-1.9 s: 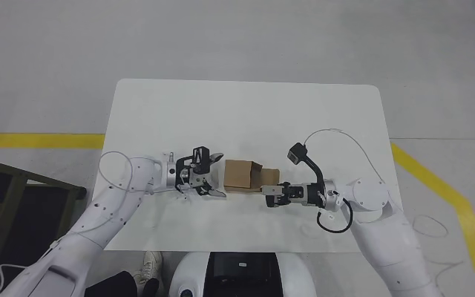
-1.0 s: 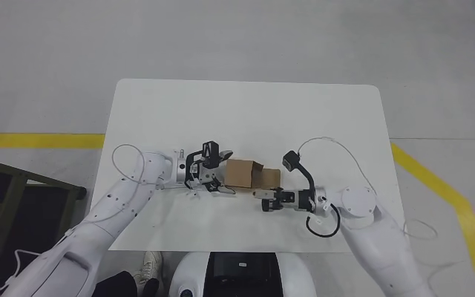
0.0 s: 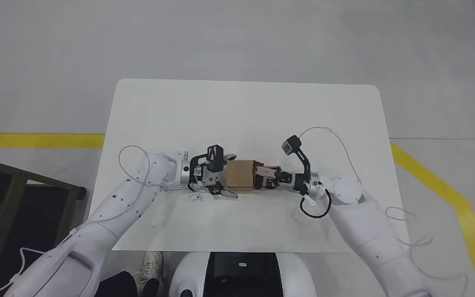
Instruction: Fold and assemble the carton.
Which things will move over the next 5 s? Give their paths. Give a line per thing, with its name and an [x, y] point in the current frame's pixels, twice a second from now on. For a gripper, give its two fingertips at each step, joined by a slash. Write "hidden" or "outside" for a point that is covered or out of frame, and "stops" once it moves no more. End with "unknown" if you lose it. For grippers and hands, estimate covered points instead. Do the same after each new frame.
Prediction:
robot's right gripper: [258, 170]/[252, 178] [252, 167]/[246, 178] [251, 166]/[244, 176] [267, 167]/[261, 177] [267, 161]/[264, 169] [257, 174]/[255, 179] [255, 167]/[252, 176] [250, 170]/[246, 179] [245, 173]/[241, 180] [243, 173]/[239, 181] [242, 171]/[240, 181]

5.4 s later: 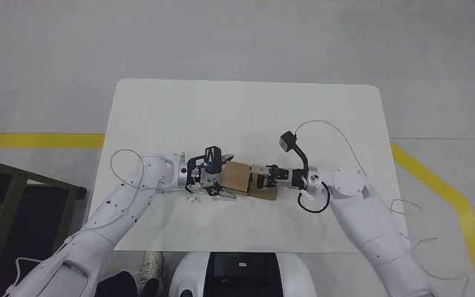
robot's right gripper: [252, 168]/[254, 179] [266, 179]/[278, 189] [265, 185]/[274, 195] [265, 180]/[270, 192] [269, 180]/[274, 192] [269, 177]/[271, 189] [272, 169]/[264, 181] [262, 179]/[263, 193] [270, 170]/[261, 186] [262, 168]/[257, 179] [256, 171]/[253, 181]

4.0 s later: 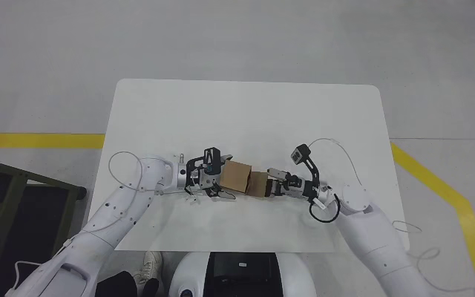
robot's right gripper: [270, 170]/[261, 186] [262, 168]/[257, 179] [256, 171]/[253, 181] [251, 176]/[250, 182] [254, 182]/[254, 186] [252, 185]/[253, 187] [252, 187]/[253, 189] [250, 187]/[251, 188] [247, 185]/[247, 186] [244, 181]/[248, 184] [248, 186]/[248, 186]

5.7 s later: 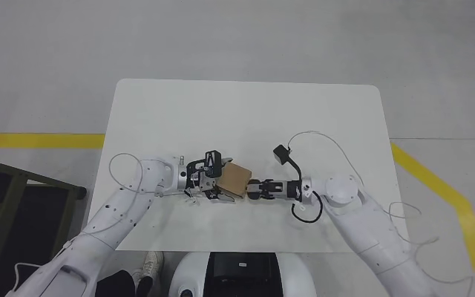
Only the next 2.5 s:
robot's left gripper: [231, 159]/[233, 202] [229, 158]/[232, 201] [206, 140]/[214, 182] [162, 108]/[188, 139] [147, 87]/[178, 117] [148, 88]/[179, 119]
robot's right gripper: [246, 188]/[246, 188] [244, 185]/[244, 185] [260, 171]/[268, 176] [281, 154]/[293, 146] [316, 119]/[337, 105] [327, 109]/[349, 94]

